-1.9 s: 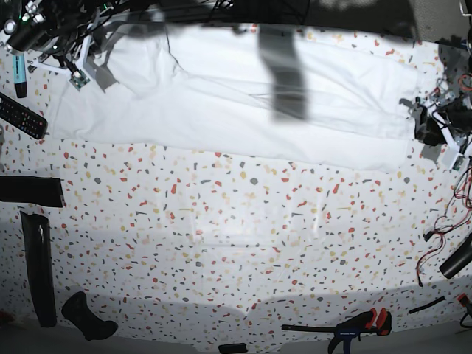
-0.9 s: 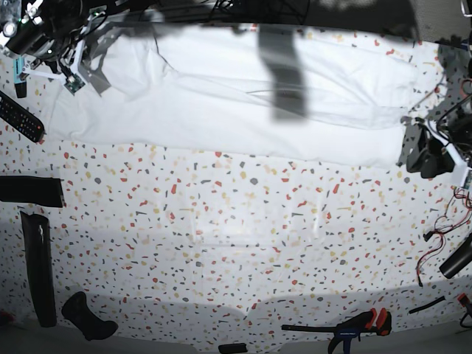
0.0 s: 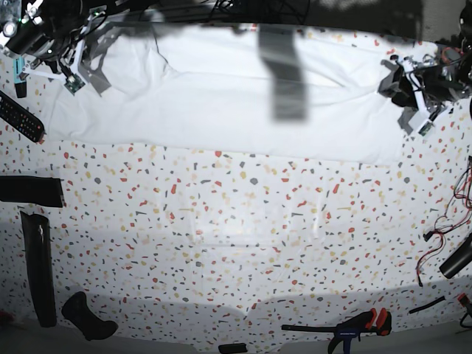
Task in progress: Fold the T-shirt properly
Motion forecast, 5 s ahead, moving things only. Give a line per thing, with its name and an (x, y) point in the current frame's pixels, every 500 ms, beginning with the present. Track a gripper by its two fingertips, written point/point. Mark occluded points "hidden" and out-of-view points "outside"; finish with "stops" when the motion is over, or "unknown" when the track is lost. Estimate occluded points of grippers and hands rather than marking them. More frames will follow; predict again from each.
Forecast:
white T-shirt: (229, 92) (229, 92) (230, 92) (231, 92) (230, 93) (230, 94) (229, 95) (229, 101) (230, 104) (232, 120) (235, 159)
robot's left gripper: (388, 100)/(377, 90) (386, 101)/(375, 92) (386, 101)/(375, 92) (386, 101)/(375, 92) (386, 101)/(375, 92) (383, 101)/(372, 92) (381, 111)/(369, 102) (391, 128)/(380, 122) (390, 128)/(378, 122) (388, 131)/(377, 125) (396, 167)/(386, 164)
robot's right gripper: (85, 65)/(84, 66) (93, 105)/(92, 106) (62, 135)/(61, 135) (60, 130)/(47, 135) (68, 170)/(52, 174) (114, 127)/(100, 131) (115, 118)/(102, 122) (109, 165)/(96, 168) (131, 142)/(119, 147) (132, 128)/(121, 132) (136, 176)/(125, 177)

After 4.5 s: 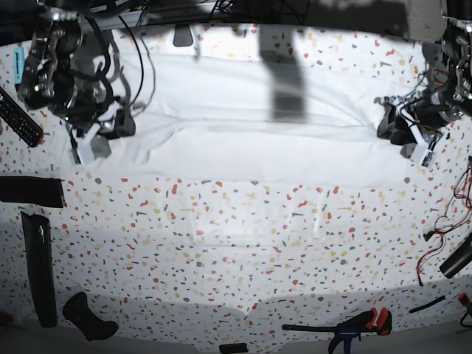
white T-shirt: (232, 120) (235, 159) (235, 162) (235, 162) (235, 162) (235, 162) (235, 162) (235, 162) (235, 162) (228, 161) (213, 160)
robot's left gripper: (388, 131)/(377, 125) (396, 167)/(386, 164) (393, 177)/(383, 175) (421, 212)/(404, 206) (420, 198)/(404, 196) (422, 178)/(407, 179) (405, 172)/(395, 177) (403, 171)/(393, 176) (394, 171)/(386, 175) (398, 172)/(397, 173) (358, 195)/(356, 194)
robot's right gripper: (132, 128)/(121, 132) (136, 176)/(125, 177) (131, 187)/(121, 187) (114, 209)/(95, 212) (119, 195)/(97, 204) (145, 101)/(120, 124) (149, 79)/(125, 103) (150, 80)/(126, 104) (151, 80)/(126, 105) (151, 80)/(126, 105) (162, 80)/(138, 107)

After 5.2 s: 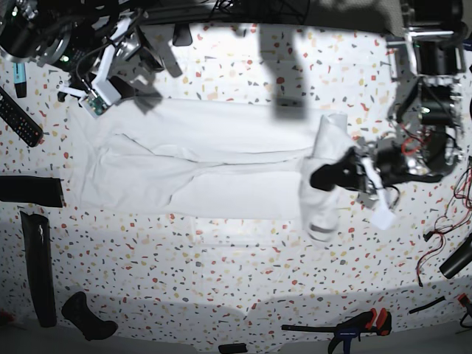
white T-shirt: (206, 160) (200, 160) (199, 161) (199, 161) (199, 161) (199, 160) (200, 160) (203, 159) (204, 157) (206, 165) (209, 173)
robot's left gripper: (311, 180)/(310, 179) (270, 184)/(268, 183) (272, 189)/(263, 185) (283, 195)/(272, 191) (283, 193)/(272, 190) (284, 192)/(273, 188) (285, 182)/(273, 177) (272, 175)/(260, 169) (272, 175)/(260, 169) (276, 175)/(264, 168) (278, 165)/(265, 158)
robot's right gripper: (162, 80)/(138, 107) (163, 81)/(138, 107) (163, 81)/(138, 107) (118, 124)/(89, 140) (58, 167)/(35, 164) (59, 191)/(42, 187) (92, 169)/(77, 167) (119, 171)/(104, 169) (115, 164)/(113, 164) (114, 193)/(112, 192) (118, 226)/(116, 226)

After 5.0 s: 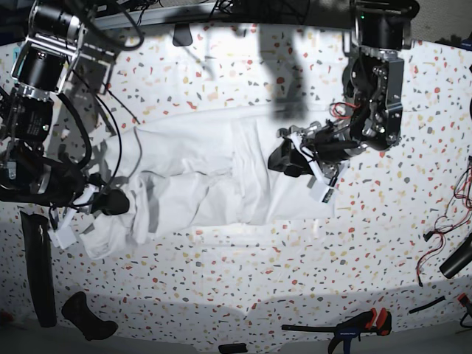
white T-shirt: (209, 173) (243, 176) (262, 180) (266, 178) (270, 175) (277, 172) (286, 167) (294, 164) (294, 164) (295, 163) (299, 162)
robot's left gripper: (278, 165)/(265, 158) (264, 161)/(251, 153) (258, 160)/(246, 152) (261, 168)/(249, 158) (283, 187)/(270, 175) (341, 204)/(327, 194) (416, 220)/(400, 214) stops
robot's right gripper: (118, 226)/(116, 226) (206, 238)/(203, 239) (277, 225)/(275, 226) (285, 210)/(282, 212) (287, 216)/(285, 218) (287, 212)/(285, 214) (331, 196)/(317, 208) (382, 173)/(373, 186) (278, 269)/(263, 274) (353, 157)/(340, 172) (399, 97)/(391, 116)

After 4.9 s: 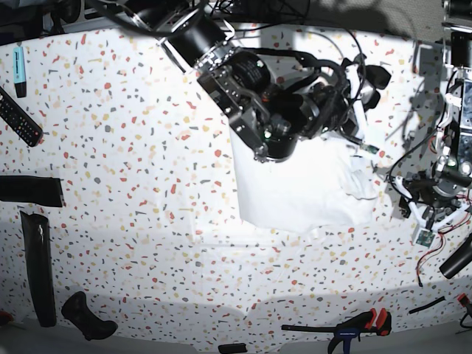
white T-shirt: (299, 162) (299, 162) (299, 162) (299, 157) (293, 153) (286, 149) (281, 141) (280, 139) (280, 133) stops
robot's left gripper: (416, 221)/(400, 215) (423, 227)/(406, 222) (352, 202)/(334, 194) (324, 137)/(307, 128) (334, 149)/(319, 141) (326, 157)/(311, 148) (310, 155)/(296, 144) (316, 147)/(301, 137) (317, 154)/(302, 143) (343, 177)/(327, 166) (445, 204)/(428, 198)
robot's right gripper: (401, 91)/(394, 111) (339, 224)/(323, 238) (303, 283)/(285, 293) (289, 236)/(273, 243) (261, 198)/(246, 205) (265, 130)/(252, 143) (252, 131)/(237, 145) (264, 161)/(249, 176) (219, 171)/(201, 182) (229, 217)/(212, 229) (291, 173)/(276, 190)

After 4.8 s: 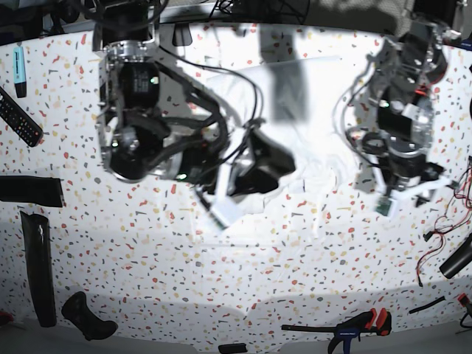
robot's left gripper: (412, 205)/(395, 197) (443, 202)/(426, 196) (443, 202)/(426, 196) (443, 202)/(426, 196) (442, 209)/(425, 204) (447, 212)/(429, 209) (447, 165)/(429, 161) (437, 53)/(420, 44) outside outside outside
robot's right gripper: (293, 186)/(278, 204) (271, 159)/(257, 171) (290, 177)/(276, 192) (289, 137)/(274, 153) (284, 127)/(270, 141) (257, 191)/(238, 211) (137, 165)/(117, 178) (84, 64)/(63, 76) outside outside outside

